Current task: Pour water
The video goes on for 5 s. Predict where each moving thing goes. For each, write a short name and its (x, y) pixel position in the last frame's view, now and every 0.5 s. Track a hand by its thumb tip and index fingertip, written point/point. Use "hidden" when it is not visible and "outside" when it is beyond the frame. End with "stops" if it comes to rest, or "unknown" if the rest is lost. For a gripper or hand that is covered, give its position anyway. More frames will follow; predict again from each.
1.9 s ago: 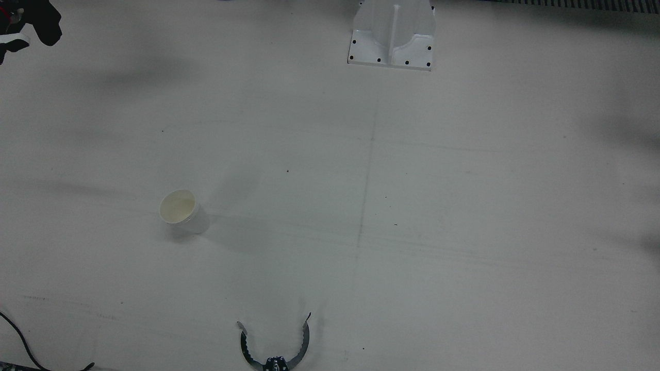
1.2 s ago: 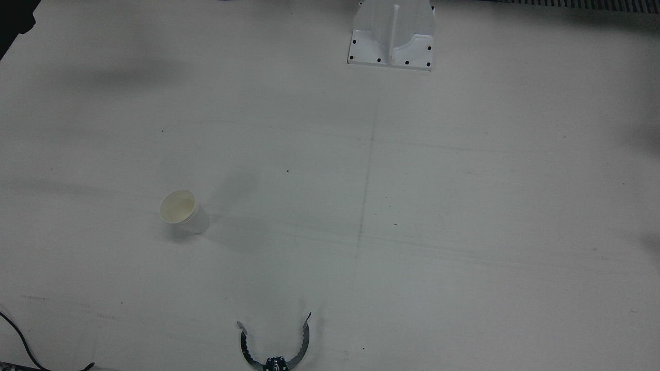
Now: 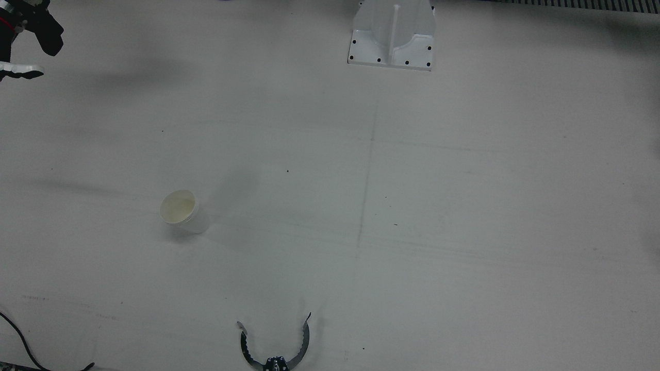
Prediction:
left robot hand: (42, 72)/(0, 144) (52, 81)/(0, 154) (54, 84)/(0, 157) (55, 89)/(0, 162) (57, 93)/(0, 167) (56, 93)/(0, 166) (54, 92)/(0, 165) (48, 89)/(0, 162) (42, 86)/(0, 159) stops

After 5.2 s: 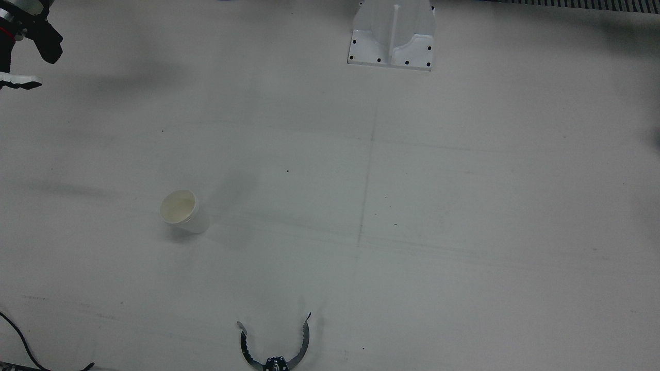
left robot hand: (40, 82)/(0, 156) (45, 141)/(0, 214) (89, 158)/(37, 231) (145, 166)/(83, 237) (184, 170)/(118, 241) (196, 169)/(134, 240) (208, 168)/(150, 239) (208, 167)/(152, 237) (195, 166)/(137, 232) (192, 169)/(134, 235) (200, 177)/(150, 237)

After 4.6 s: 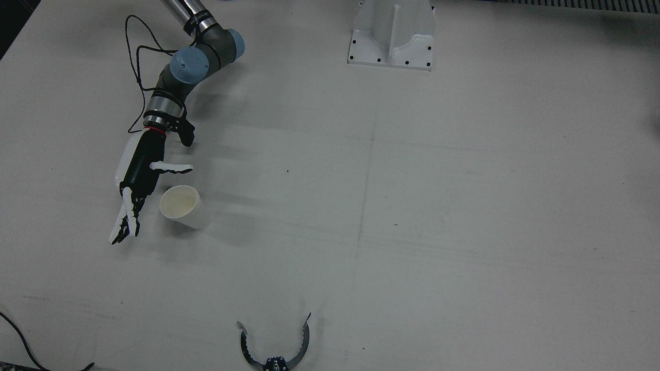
white paper cup: (185, 207) (186, 207) (187, 207) (193, 206) (202, 204) (195, 200) (179, 194) (168, 189) (162, 181) (203, 148) (243, 114)
grey-beige cup: hidden hidden hidden hidden hidden hidden hidden (553, 227) (415, 183) (390, 167) (364, 151)
left robot hand: (192, 169)/(133, 235) (202, 178)/(154, 238) (212, 188)/(175, 240) (223, 192)/(192, 235) (234, 192)/(206, 223) (228, 188)/(201, 217) (215, 183)/(184, 213) (207, 177)/(172, 209) (205, 169)/(166, 202) (248, 142)/(208, 176) (291, 114)/(249, 149)
right robot hand: outside outside outside outside outside outside outside (535, 203)/(530, 243) (413, 157)/(392, 195) (392, 141)/(368, 178) (371, 125)/(344, 161)

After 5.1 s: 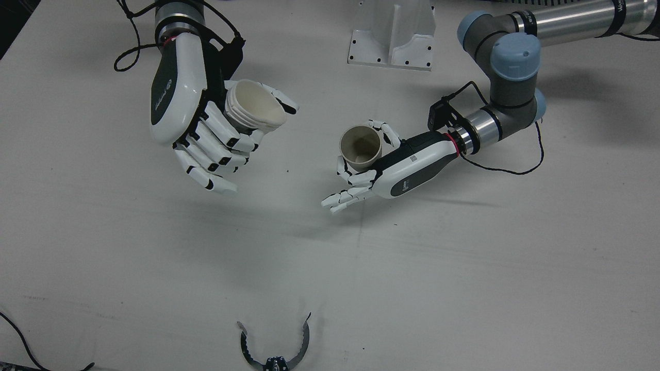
white paper cup: (249, 109) (274, 117) (300, 124) (262, 126) (181, 138) (94, 163) (65, 181) (84, 183) (105, 183) (120, 183) (122, 183)
grey-beige cup: (361, 148) (365, 154) (369, 160) (387, 175) (443, 211) (509, 249) hidden hidden hidden hidden (643, 341)
left robot hand: (297, 110)/(255, 145) (315, 118)/(284, 151) (332, 126)/(314, 158) (302, 129)/(269, 160) (232, 139)/(183, 169) (146, 161)/(94, 187) (112, 182)/(66, 205) (128, 184)/(85, 207) (146, 184)/(105, 207) (158, 184)/(121, 207) (160, 184)/(123, 207)
right robot hand: (368, 123)/(340, 159) (372, 128)/(344, 164) (376, 133)/(347, 170) (391, 147)/(365, 187) (435, 184)/(420, 226) (487, 226)/(485, 269) outside outside outside outside outside

